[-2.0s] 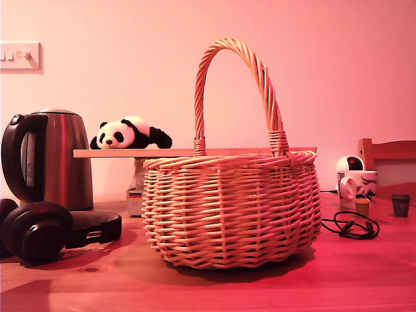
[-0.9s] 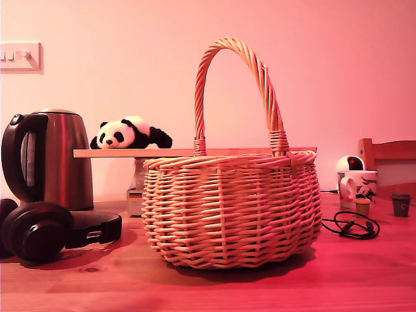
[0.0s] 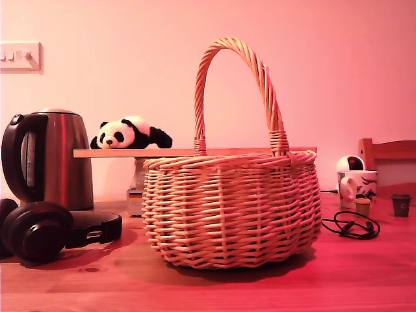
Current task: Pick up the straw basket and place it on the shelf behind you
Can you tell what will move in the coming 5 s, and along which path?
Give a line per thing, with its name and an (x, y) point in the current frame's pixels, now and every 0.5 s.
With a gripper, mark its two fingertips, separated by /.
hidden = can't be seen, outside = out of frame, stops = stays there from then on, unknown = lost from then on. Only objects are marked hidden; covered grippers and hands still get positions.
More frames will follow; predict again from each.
woven straw basket: (232, 189) (232, 189) (232, 189) (232, 188) (220, 163) (208, 104) (207, 67) (200, 60) (223, 55) (234, 79) (240, 93)
black robot gripper: outside (291, 0)/(309, 23) (238, 6)/(259, 32) (205, 19)/(224, 56) (192, 14)/(204, 32) (187, 0)/(196, 1) outside outside outside (223, 3)/(228, 5) (225, 14)/(230, 21)

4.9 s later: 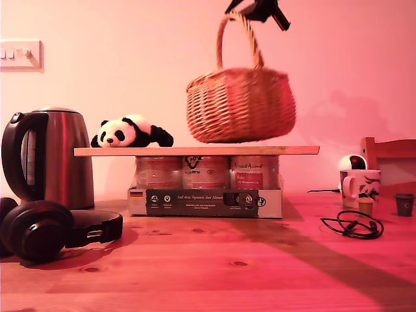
woven straw basket: (240, 92) (240, 98) (240, 99) (239, 100) (238, 100) (236, 101) (233, 102) (229, 102) (225, 103) stops
black robot gripper: (226, 13)/(230, 19) (225, 20)/(230, 27) (224, 19)/(235, 31) (240, 20)/(251, 32) (268, 21)/(275, 29) (295, 22)/(300, 26) (298, 24)/(301, 27) (285, 27)/(288, 30) (271, 30)/(274, 33) (267, 39)/(270, 42) (270, 54)/(273, 57)

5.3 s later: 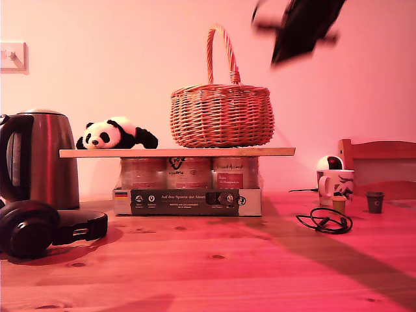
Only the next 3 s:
black robot gripper: (271, 62)/(274, 66) (296, 18)/(299, 21) (338, 23)/(341, 26) (382, 23)/(385, 27) (383, 1)/(387, 3) outside outside

